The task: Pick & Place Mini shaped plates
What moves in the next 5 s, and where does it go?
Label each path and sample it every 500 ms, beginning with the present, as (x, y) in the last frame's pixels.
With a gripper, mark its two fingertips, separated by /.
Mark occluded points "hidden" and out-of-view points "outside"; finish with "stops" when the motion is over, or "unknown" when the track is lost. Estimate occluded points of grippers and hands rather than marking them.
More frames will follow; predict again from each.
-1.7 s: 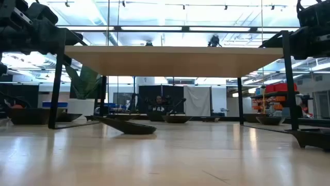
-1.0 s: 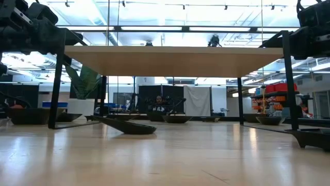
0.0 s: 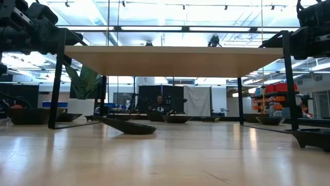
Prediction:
robot's right gripper: (265, 42)/(264, 42) (265, 42)/(264, 42) (265, 42)/(264, 42) (265, 42)/(264, 42) (265, 34)/(264, 34) (268, 24)/(267, 25) outside outside outside outside outside

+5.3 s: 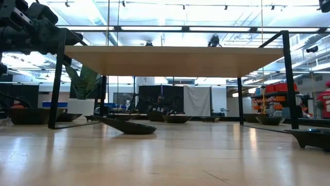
robot's left gripper: (80, 36)/(80, 35) (80, 36)/(80, 35) outside outside outside outside outside stops

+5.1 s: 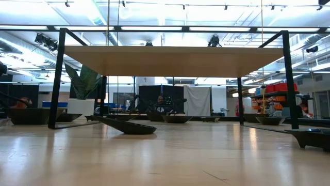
robot's right gripper: outside outside (290, 6)/(290, 6) (281, 26)/(281, 26) (281, 44)/(282, 44) (283, 59)/(283, 59) (282, 72)/(283, 72) (270, 81)/(274, 83) (264, 89)/(273, 93) (264, 94)/(273, 97) (262, 100)/(272, 102)

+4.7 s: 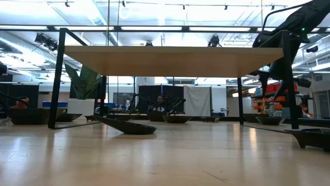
small black square bowl: (255, 118) (255, 118) (255, 118) (255, 118) (255, 118) (257, 117) (257, 117) (253, 113) (242, 96) (226, 69) (208, 43)
robot's right gripper: (263, 97)/(273, 100) (263, 103)/(272, 105) (264, 109)/(273, 111) (264, 114)/(273, 116) (264, 114)/(271, 116) (269, 116)/(271, 117) (269, 118)/(269, 118) (265, 111)/(265, 111) (254, 94)/(254, 94) (234, 67)/(234, 67) (217, 45)/(217, 45)

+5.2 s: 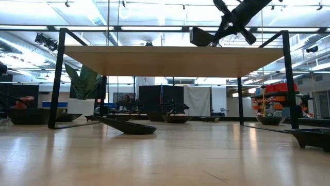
small black square bowl: (202, 37) (190, 34) (183, 28) (189, 25) (193, 33) (194, 43) (194, 46) (195, 46) (194, 46) (190, 47) (188, 47)
robot's right gripper: (211, 40)/(211, 40) (200, 40)/(200, 40) (197, 32)/(197, 32) (200, 27)/(200, 27) (199, 43)/(199, 43) (198, 51)/(198, 51) (200, 52)/(200, 52) (201, 52)/(201, 52) (200, 53)/(200, 53) (195, 54)/(195, 54) (194, 54)/(194, 55)

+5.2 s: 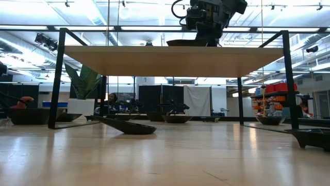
robot's right gripper: (191, 53)/(191, 54) (191, 46)/(191, 50) (198, 42)/(200, 49) (217, 36)/(219, 43) (246, 32)/(247, 41) (270, 35)/(270, 43) (302, 48)/(303, 57) (329, 67)/outside outside outside outside

